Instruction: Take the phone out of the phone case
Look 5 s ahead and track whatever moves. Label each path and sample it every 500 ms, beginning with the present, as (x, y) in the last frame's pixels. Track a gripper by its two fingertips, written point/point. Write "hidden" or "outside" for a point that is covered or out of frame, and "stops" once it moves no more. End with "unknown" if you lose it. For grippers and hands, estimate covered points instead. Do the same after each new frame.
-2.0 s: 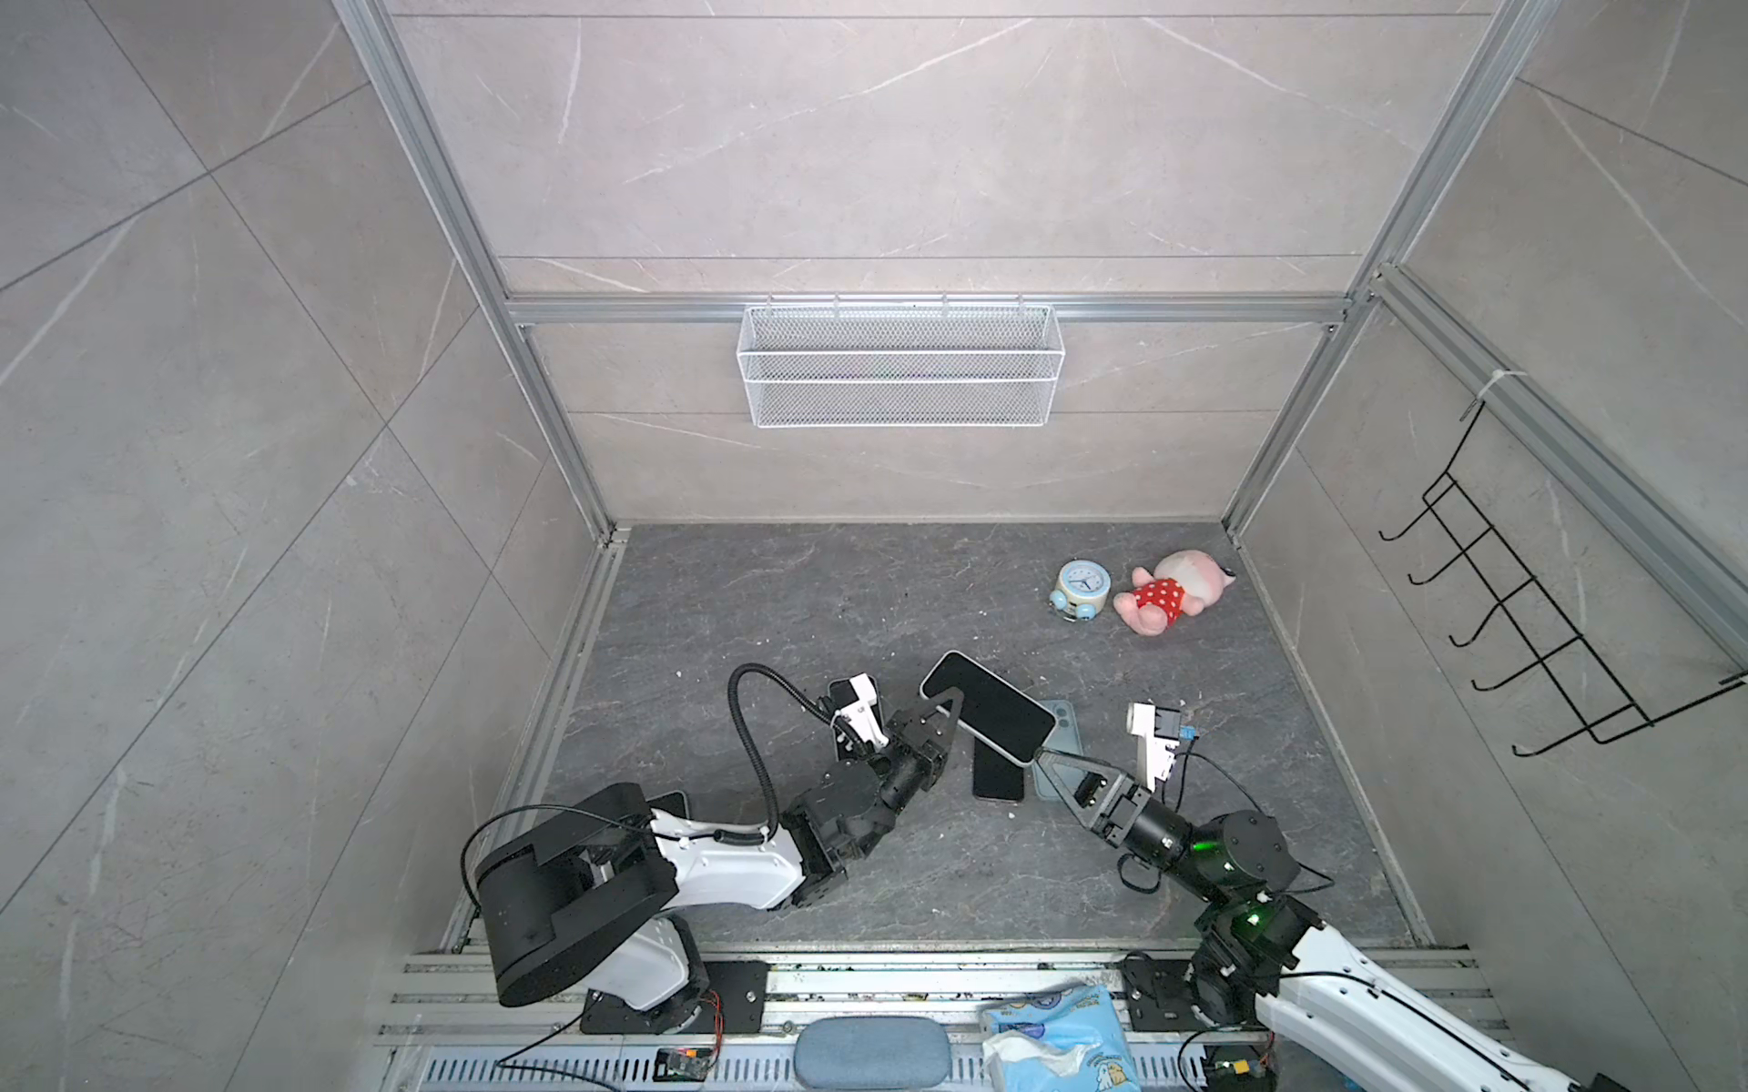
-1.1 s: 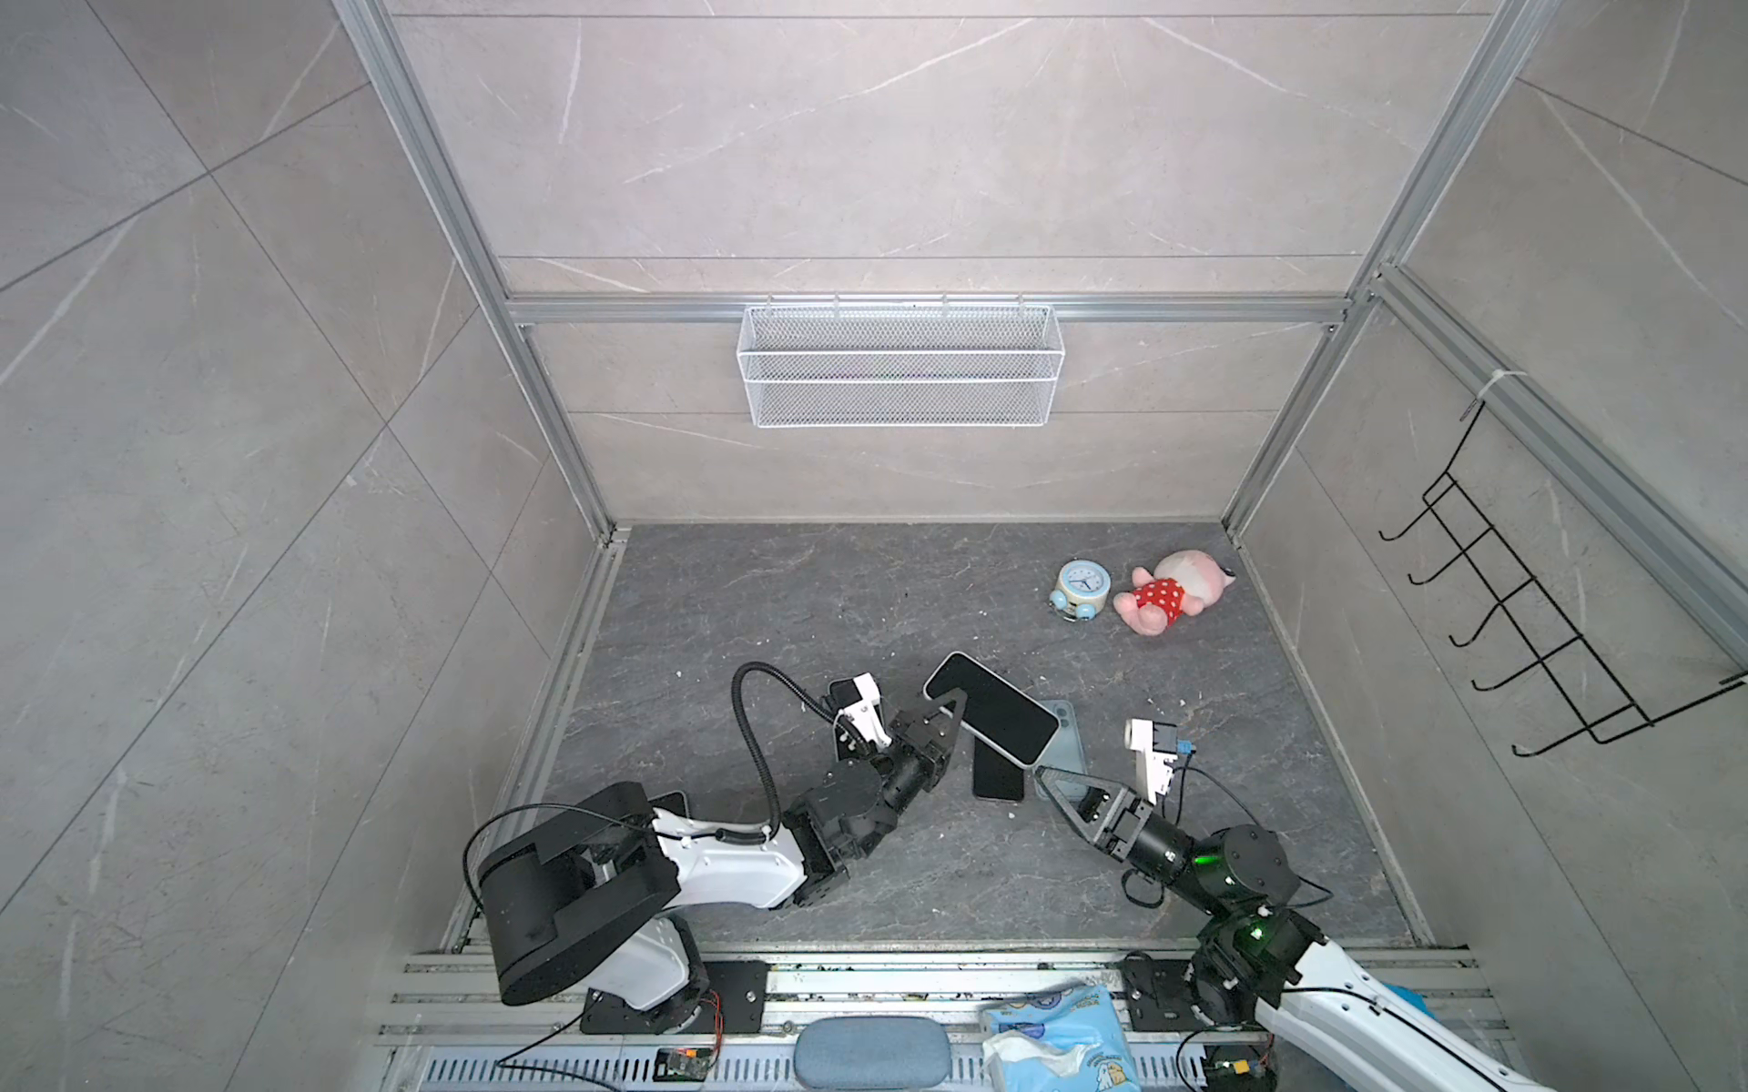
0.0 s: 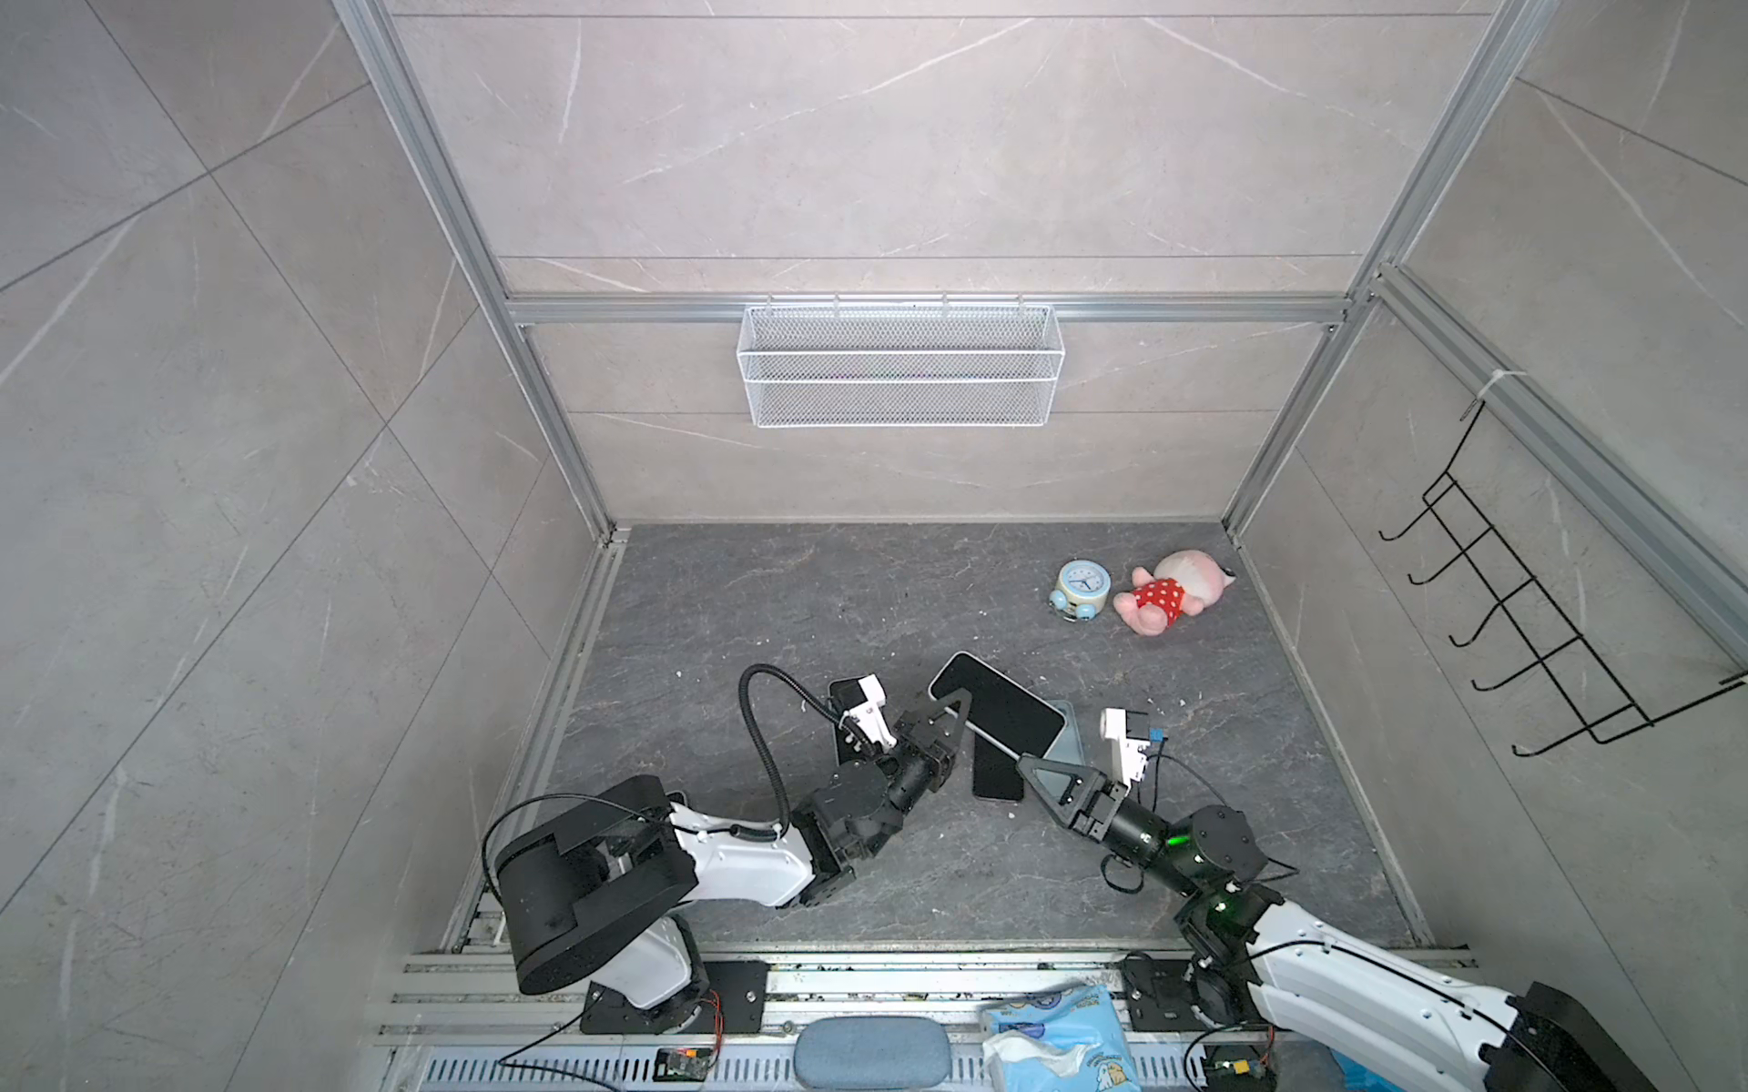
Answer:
black smartphone: (997, 707) (1000, 707) (977, 693) (955, 680) (937, 668) (937, 666) (940, 663) (938, 657) (931, 639) (942, 612) (949, 604)
light blue phone case: (997, 707) (1000, 707) (977, 693) (955, 680) (937, 668) (937, 666) (940, 663) (938, 657) (931, 639) (942, 612) (949, 604)
left gripper: (967, 693)/(959, 707) (967, 691)/(959, 704) (944, 677)/(937, 692) (922, 663)/(916, 679) (904, 652)/(899, 668) (905, 649)/(899, 666) (909, 646)/(901, 663) (907, 642)/(900, 658) (896, 628)/(893, 644) (907, 606)/(907, 622) (912, 599)/(914, 615)
right gripper: (1024, 756)/(1019, 767) (1024, 759)/(1019, 770) (1037, 740)/(1030, 752) (1049, 722)/(1042, 735) (1052, 704)/(1044, 717) (1019, 689)/(1011, 701) (1007, 670)/(1002, 687) (1004, 659)/(1000, 679) (1000, 639)/(1000, 663) (1013, 606)/(1013, 636) (1023, 583)/(1020, 625)

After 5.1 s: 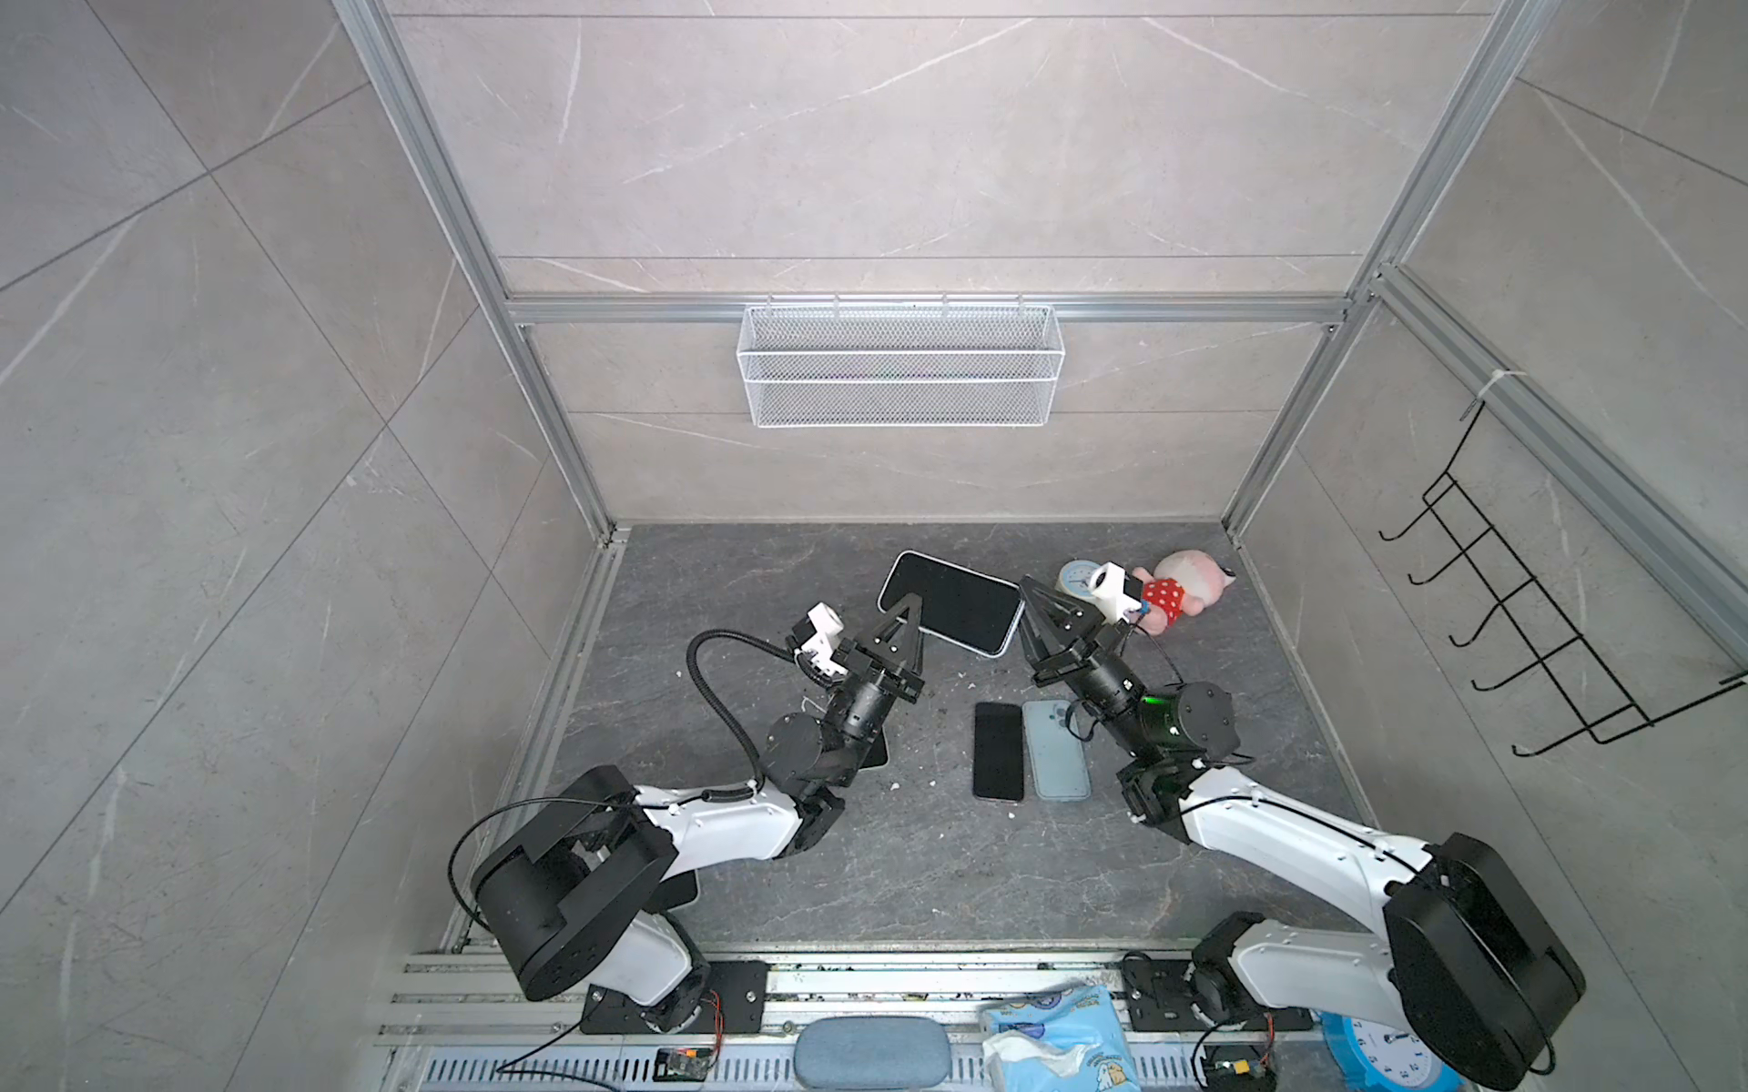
black smartphone: (950, 603) (971, 600) (992, 597) (1001, 612) (981, 642) (966, 655) (972, 663) stops
light blue phone case: (950, 603) (971, 600) (992, 597) (1001, 612) (981, 642) (966, 655) (972, 663) stops
left gripper: (912, 598)/(915, 614) (932, 594)/(934, 611) (952, 589)/(953, 608) (962, 601)/(961, 620) (946, 628)/(943, 646) (931, 642)/(928, 658) (940, 650)/(934, 666) stops
right gripper: (1024, 579)/(1022, 622) (1047, 575)/(1041, 619) (1070, 570)/(1061, 616) (1104, 595)/(1084, 632) (1119, 654)/(1096, 678) (1085, 685)/(1076, 710) (1054, 699)/(1046, 721) stops

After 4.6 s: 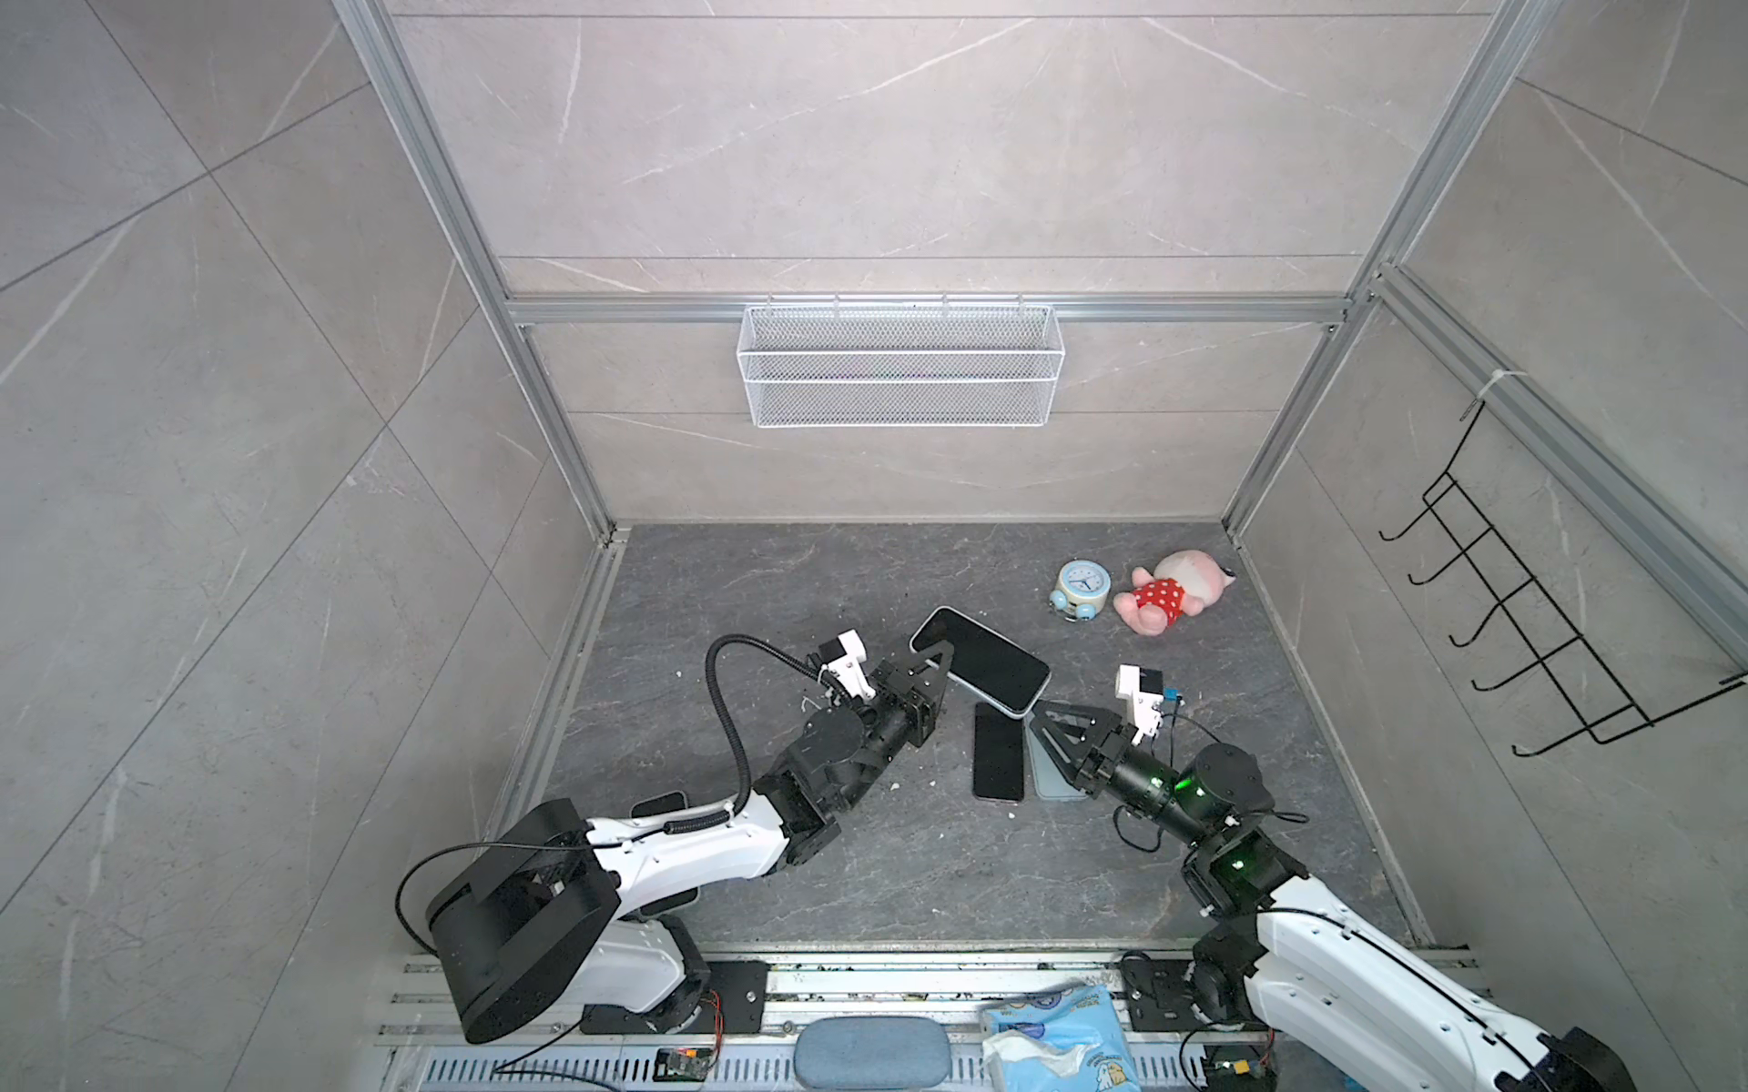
black smartphone: (980, 661) (980, 661) (983, 661) (983, 661) (1006, 672) (1035, 685) (1041, 693) (1015, 690) (989, 688) stops
light blue phone case: (980, 663) (980, 663) (983, 663) (983, 663) (1006, 673) (1035, 686) (1041, 693) (1015, 692) (989, 691) stops
left gripper: (948, 647)/(942, 663) (948, 647)/(942, 663) (950, 647)/(944, 663) (950, 647)/(945, 663) (973, 656)/(968, 672) (1002, 667)/(996, 684) (1009, 674)/(1003, 691) (983, 674)/(977, 691) (958, 674)/(950, 691) stops

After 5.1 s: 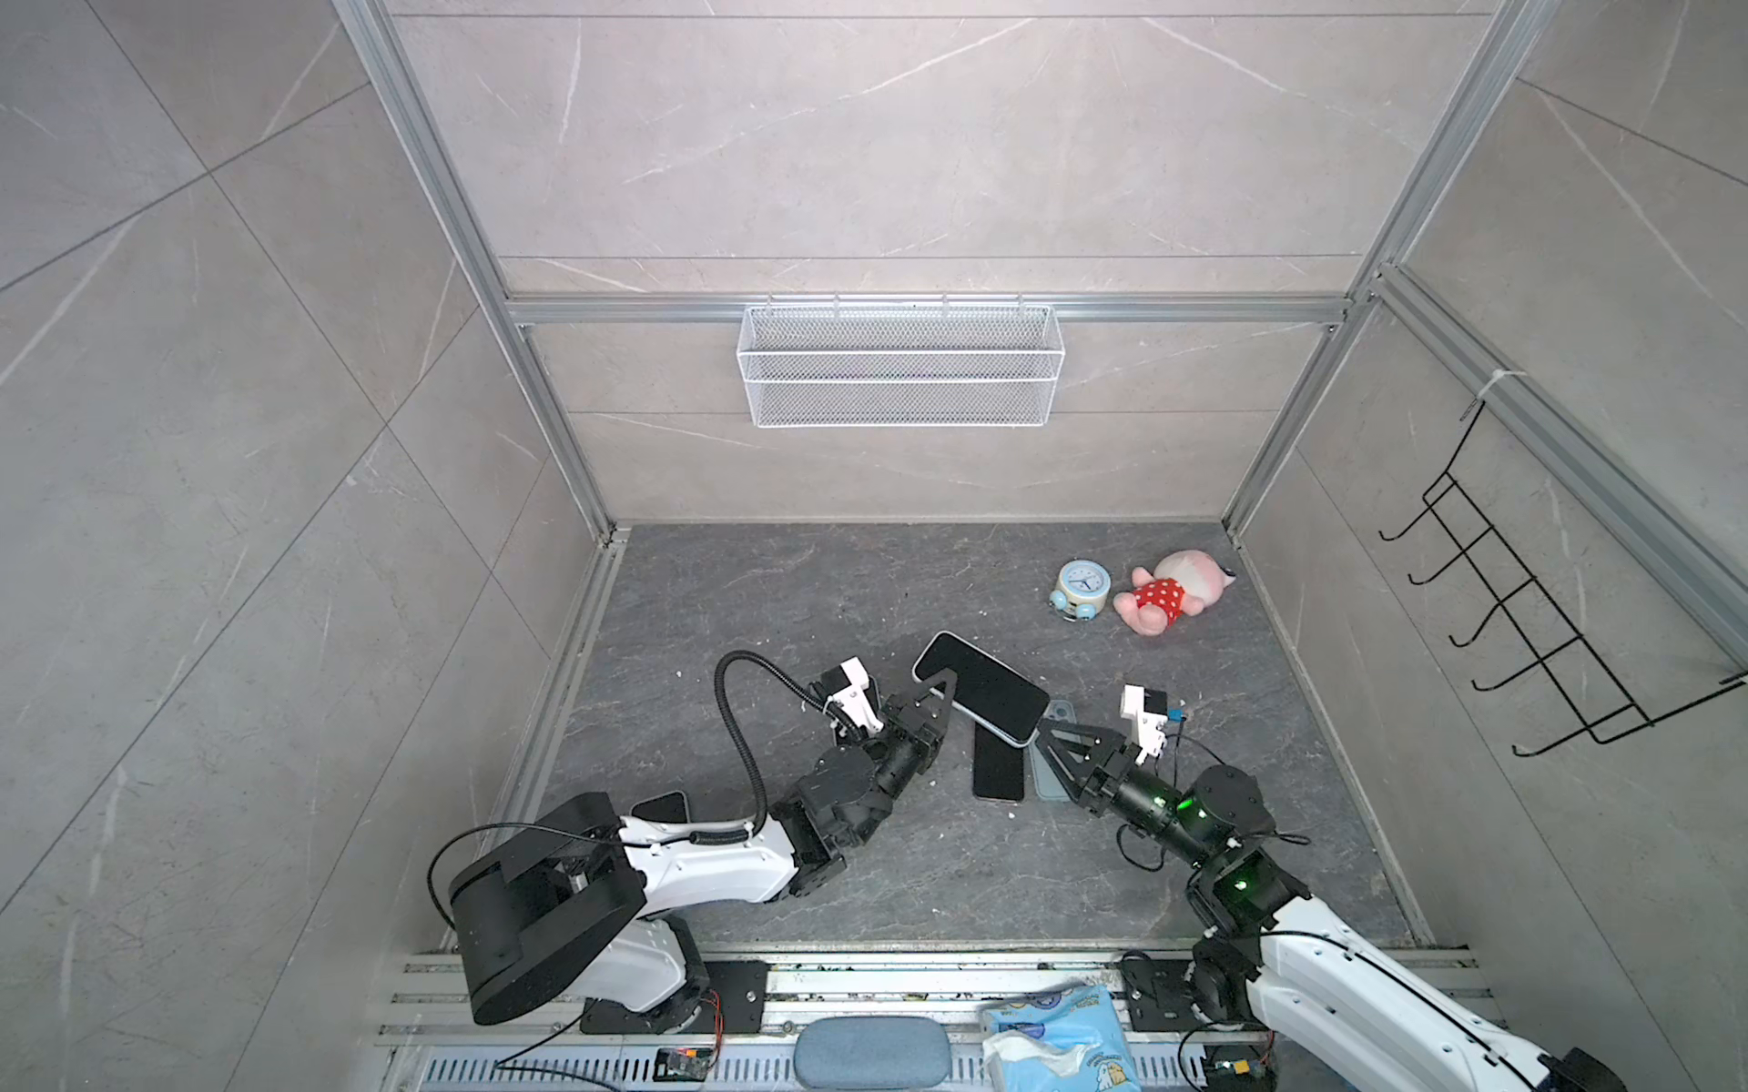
black smartphone: (980, 688) (1000, 685) (994, 693) (1004, 715) (1028, 729) hidden hidden hidden hidden hidden (1011, 663)
light blue phone case: (980, 691) (997, 691) (994, 699) (1006, 719) (1037, 736) hidden hidden hidden hidden (1057, 693) (1057, 671)
left gripper: (950, 674)/(945, 691) (970, 672)/(961, 688) (964, 682)/(959, 696) (977, 701)/(972, 717) (1016, 713)/(1011, 734) (1048, 724)/(1041, 744) (1066, 729)/(1058, 748) (1059, 716)/(1052, 734) (1047, 699)/(1042, 716) (1035, 682)/(1032, 699) (1028, 667)/(1026, 683)
right gripper: (1043, 721)/(1035, 737) (1041, 729)/(1027, 748) (1052, 729)/(1038, 751) (1061, 738)/(1050, 756) (1071, 739)/(1060, 756) (1073, 740)/(1062, 756) (1080, 740)/(1069, 759) (1080, 729)/(1071, 746) (1078, 715)/(1072, 731) (1076, 702)/(1073, 715) (1081, 681)/(1078, 695)

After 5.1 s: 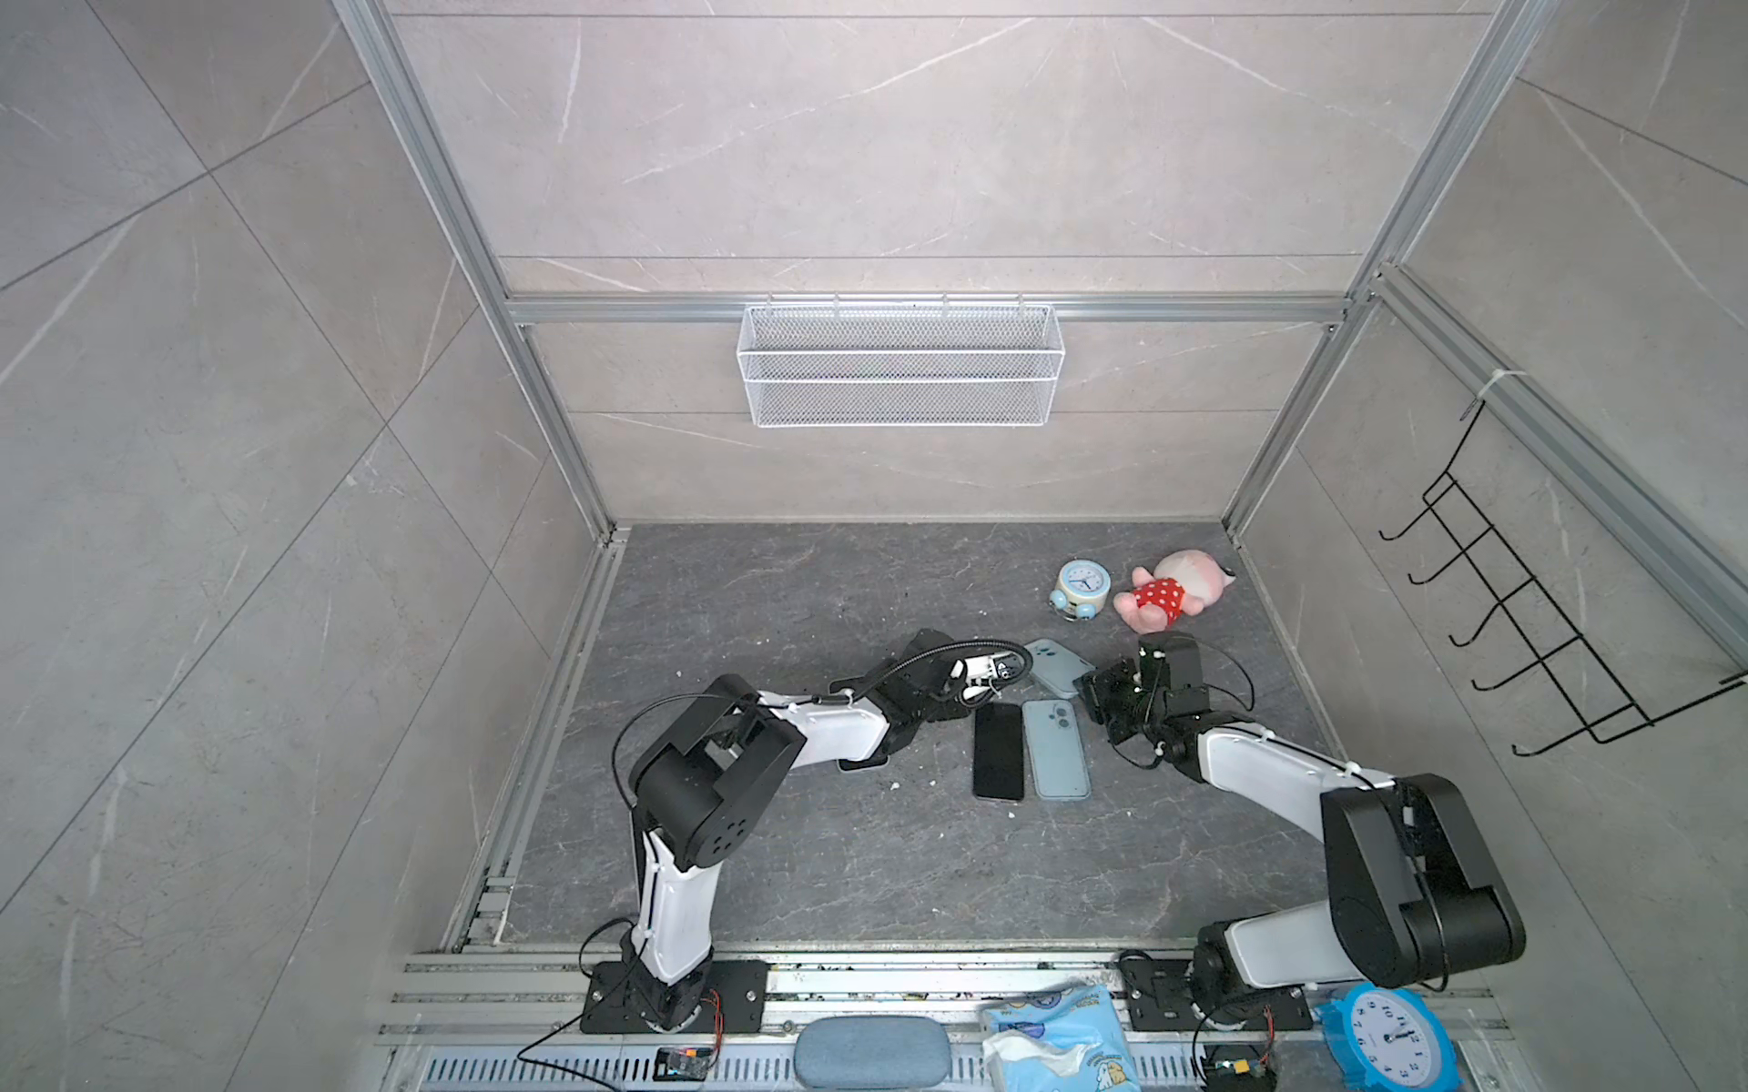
left gripper: (1027, 663)/(1024, 680) (1029, 661)/(1026, 677) (1014, 654)/(1012, 675) (975, 621)/(967, 647) (918, 620)/(905, 646) (870, 681)/(854, 704) (855, 703)/(835, 721) (870, 725)/(844, 736) (889, 749)/(844, 752) (897, 724)/(828, 730) (884, 713)/(817, 723)
right gripper: (1082, 677)/(1079, 691) (1070, 657)/(1070, 675) (1074, 646)/(1084, 677) (1081, 636)/(1090, 667) (1056, 631)/(1054, 657) (1048, 640)/(1045, 667) (1037, 645)/(1034, 673) (1031, 645)/(1029, 675) (1009, 649)/(1010, 687) (960, 722)/(964, 757) (915, 762)/(917, 792)

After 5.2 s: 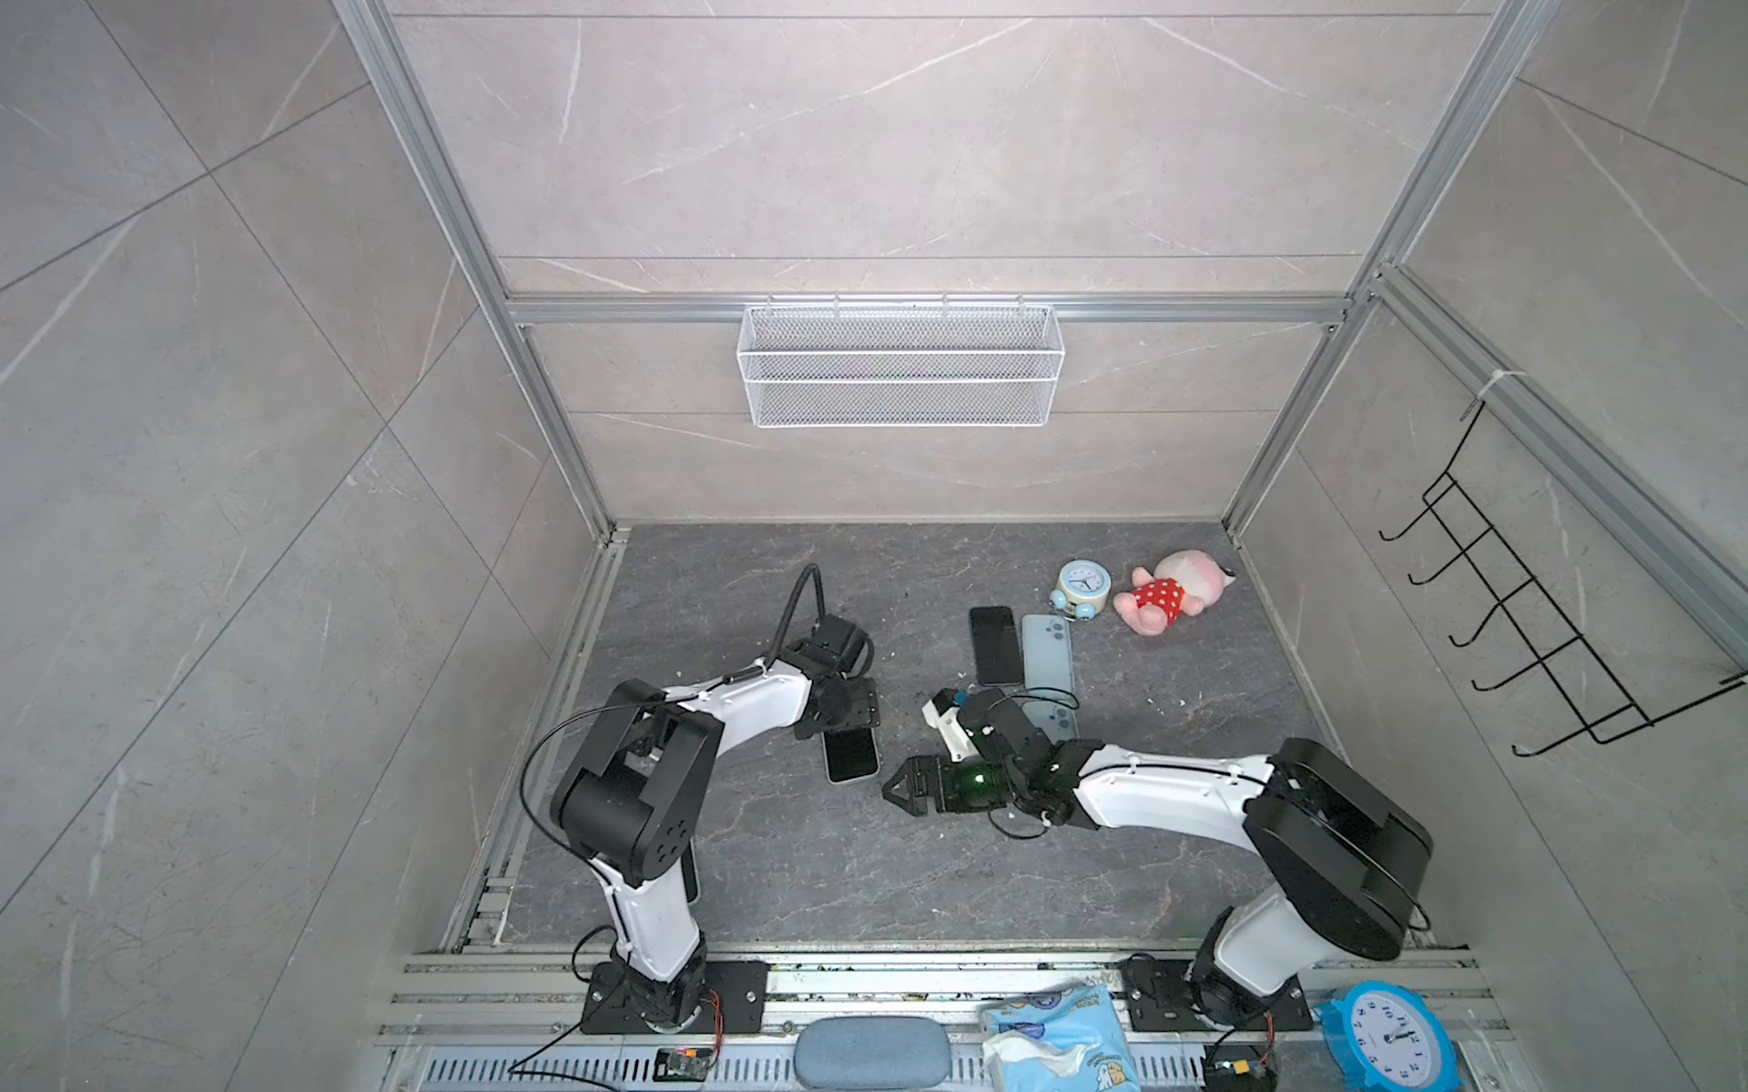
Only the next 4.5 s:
black smartphone in pale case: (849, 737) (849, 756) (900, 692) (920, 673) (919, 675) (919, 679) (909, 645) (893, 614) stops
left gripper: (877, 715)/(817, 726) (869, 732)/(817, 748) (880, 704)/(867, 727) (900, 679)/(897, 700) (909, 667)/(904, 683) (908, 665)/(902, 678) (889, 630)/(887, 645) (868, 605)/(868, 621) stops
right gripper: (893, 775)/(893, 803) (869, 764)/(866, 786) (917, 710)/(922, 726) (942, 693)/(950, 708) (943, 696)/(950, 711) (942, 702)/(949, 714) (950, 700)/(953, 712) (944, 685)/(944, 698) (931, 676)/(931, 689) (927, 673)/(927, 686)

